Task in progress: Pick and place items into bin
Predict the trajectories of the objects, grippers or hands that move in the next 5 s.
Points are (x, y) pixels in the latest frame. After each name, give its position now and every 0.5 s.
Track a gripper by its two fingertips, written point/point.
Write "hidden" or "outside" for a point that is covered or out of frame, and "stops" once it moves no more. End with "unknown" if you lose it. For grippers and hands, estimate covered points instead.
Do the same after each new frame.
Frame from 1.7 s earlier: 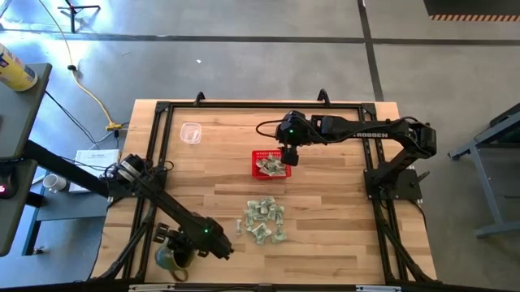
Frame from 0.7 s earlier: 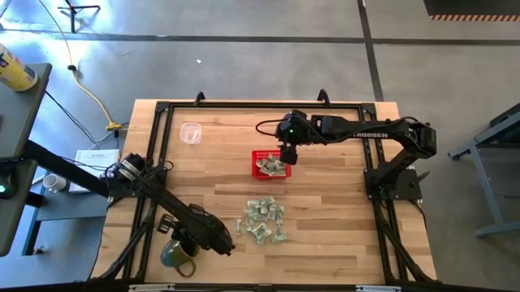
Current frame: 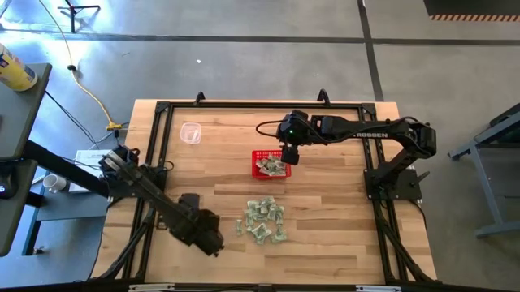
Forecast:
robot's left gripper: (188, 222)/(191, 222) (189, 224)/(192, 224) (188, 219)/(191, 219) (183, 221)/(187, 221) (178, 223)/(182, 223) (178, 222)/(184, 222) (174, 226)/(191, 227) (225, 210)/(236, 216) (226, 213)/(232, 220) (218, 209)/(221, 214) (210, 217)/(211, 219)
robot's right gripper: (280, 146)/(284, 132) (281, 150)/(284, 137) (280, 153)/(283, 139) (271, 184)/(271, 174) (253, 206)/(249, 194) (245, 217)/(242, 206) (247, 216)/(244, 204) (265, 193)/(261, 180) (278, 177)/(275, 163) (276, 180)/(273, 166) (274, 180)/(271, 166)

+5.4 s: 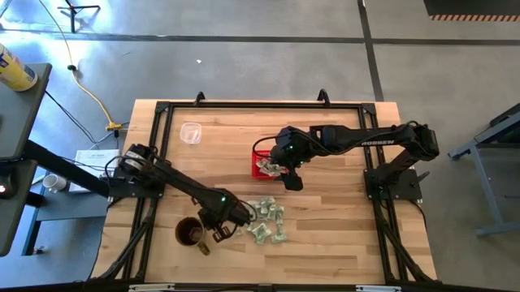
small pale green packet: (239, 227) hidden (239, 227) hidden hidden hidden hidden (271, 164) stops
robot's left gripper: (205, 223)/(206, 226) (218, 224)/(220, 227) (240, 219)/(248, 224) (230, 228)/(241, 231) (233, 227)/(241, 230) (241, 204)/(242, 205) (273, 161)/(275, 165) (249, 163)/(251, 169) (226, 177)/(227, 184) (220, 171)/(221, 178) (223, 168)/(224, 175)
robot's right gripper: (273, 180)/(270, 165) (273, 181)/(270, 166) (292, 181)/(287, 166) (284, 173)/(282, 157) (285, 172)/(283, 157) (302, 161)/(304, 146) (316, 146)/(323, 132) (315, 185)/(315, 170) (282, 212)/(285, 198) (279, 212)/(281, 205) (269, 179)/(270, 179)

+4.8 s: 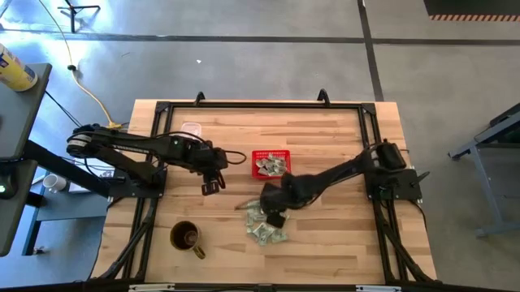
robot's left gripper: (220, 169)/(221, 175) (230, 176)/(231, 183) (245, 192)/(246, 198) (267, 197)/(267, 203) (266, 192)/(267, 197) (260, 186)/(261, 192) (257, 181)/(264, 191) (264, 188)/(270, 196) (257, 187)/(262, 197) (261, 185)/(266, 195) (262, 186)/(265, 193)
robot's right gripper: (275, 202)/(276, 201) (270, 166)/(270, 165) (278, 168)/(279, 152) (300, 174)/(304, 155) (302, 173)/(308, 154) (302, 168)/(308, 150) (303, 160)/(310, 142) (304, 154)/(312, 138) stops

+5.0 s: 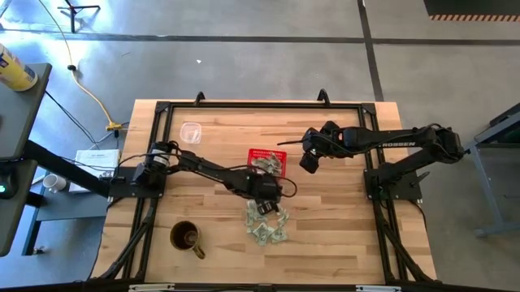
robot's left gripper: (262, 186)/(265, 193) (259, 186)/(264, 197) (259, 196)/(260, 197) (268, 180)/(268, 181) (264, 158)/(267, 165) (267, 173)/(269, 181) (255, 184)/(256, 190) (247, 203)/(246, 211) (246, 199)/(244, 209) (252, 186)/(252, 188) (260, 165)/(261, 174)
robot's right gripper: (304, 154)/(314, 139) (304, 154)/(314, 139) (304, 153)/(314, 138) (305, 153)/(315, 139) (310, 156)/(319, 141) (301, 170)/(307, 153) (316, 204)/(313, 185) (311, 218)/(306, 200) (311, 216)/(306, 198) (311, 212)/(307, 194) (307, 206)/(305, 188)

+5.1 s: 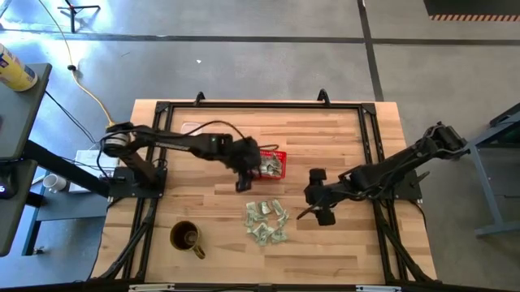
small pale green packet: (249, 219) (249, 219) hidden hidden hidden hidden (263, 161) (263, 161) (263, 161) hidden hidden
robot's left gripper: (256, 170)/(256, 181) (244, 199)/(245, 210) (247, 214)/(254, 221) (244, 212)/(251, 217) (258, 212)/(259, 213) (260, 164)/(261, 165) (252, 194)/(262, 204) (252, 208)/(261, 215) (252, 201)/(253, 202) (274, 156)/(275, 158) (262, 160)/(264, 163)
robot's right gripper: (307, 211)/(304, 192) (302, 219)/(296, 202) (306, 216)/(305, 198) (302, 213)/(304, 196) (301, 210)/(304, 194) (305, 212)/(308, 195) (312, 206)/(316, 189) (309, 209)/(312, 192) (308, 205)/(312, 188) (307, 193)/(312, 177) (313, 199)/(319, 183)

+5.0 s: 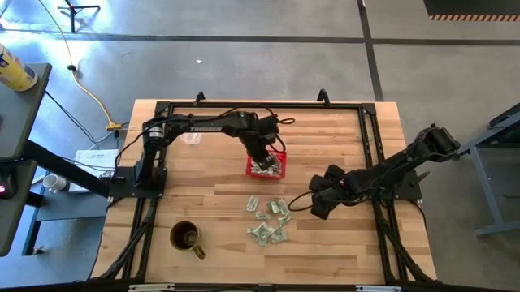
small pale green packet: (283, 207) (283, 207) hidden hidden hidden hidden hidden hidden hidden (269, 163) (269, 163)
robot's left gripper: (262, 160)/(264, 163) (253, 175)/(259, 189) (235, 186)/(241, 196) (227, 193)/(232, 201) (230, 191)/(232, 200) (231, 181)/(234, 190) (232, 181)/(235, 190) (234, 181)/(237, 190) (241, 185)/(246, 192) (248, 197)/(254, 203) (249, 201)/(254, 208)
robot's right gripper: (313, 199)/(319, 183) (309, 199)/(314, 183) (289, 212)/(293, 195) (277, 213)/(284, 199) (277, 212)/(281, 199) (283, 209)/(288, 197) (282, 196)/(283, 195) (267, 170)/(267, 168) (278, 165)/(281, 152) (294, 175)/(299, 158) (308, 189)/(312, 173)

